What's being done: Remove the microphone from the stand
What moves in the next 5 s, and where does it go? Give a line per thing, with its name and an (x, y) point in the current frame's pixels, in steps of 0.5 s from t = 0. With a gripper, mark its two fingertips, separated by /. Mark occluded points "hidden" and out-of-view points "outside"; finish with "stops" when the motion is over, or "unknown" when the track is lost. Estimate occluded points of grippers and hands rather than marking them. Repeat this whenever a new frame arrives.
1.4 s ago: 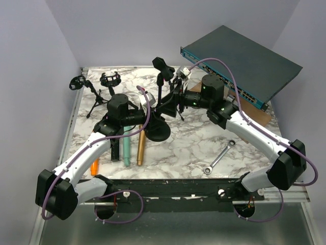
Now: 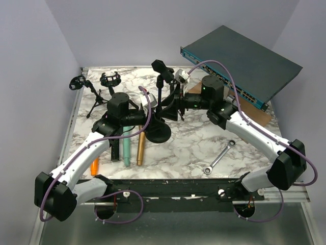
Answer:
black round-base microphone stand with clip: (159, 104) (161, 108) (159, 110) (157, 109) (159, 108) (160, 108) (162, 110) (160, 114) (156, 119) (150, 101) (146, 83)
robot's left gripper: (166, 122)/(167, 124) (165, 124)/(166, 126) (165, 130)/(165, 133) (162, 125)/(162, 128) (162, 125)/(162, 128) (162, 124)/(163, 127) (162, 126)/(163, 129) (159, 126)/(160, 129) (158, 122)/(160, 125) (152, 106)/(154, 108) (150, 89)/(152, 90)
robot's right gripper: (157, 114)/(160, 104) (158, 113)/(158, 111) (166, 125)/(165, 106) (180, 103)/(189, 81) (171, 89)/(180, 69) (180, 90)/(191, 68) (174, 80)/(185, 59) (171, 88)/(175, 80) (162, 103)/(167, 95) (168, 97)/(179, 81) (175, 99)/(188, 83)

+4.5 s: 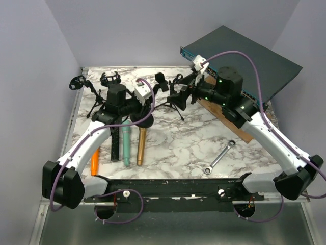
black round-base microphone stand with clip: (150, 101) (146, 83) (146, 82) (150, 84) stops
robot's left gripper: (152, 107)/(154, 109) (150, 89)/(152, 90) (146, 81)/(149, 81) (144, 82)/(145, 82) (142, 84)/(144, 84) (133, 81)/(142, 84) (113, 91)/(132, 99) (107, 104)/(127, 113) (106, 106)/(126, 113) (103, 106)/(124, 112) (102, 107)/(123, 113)
robot's right gripper: (167, 97)/(179, 81) (175, 99)/(188, 82) (178, 98)/(192, 83) (178, 98)/(191, 83) (180, 102)/(192, 88) (185, 102)/(200, 88) (193, 105)/(208, 92) (206, 109)/(224, 98) (204, 113)/(222, 102) stops

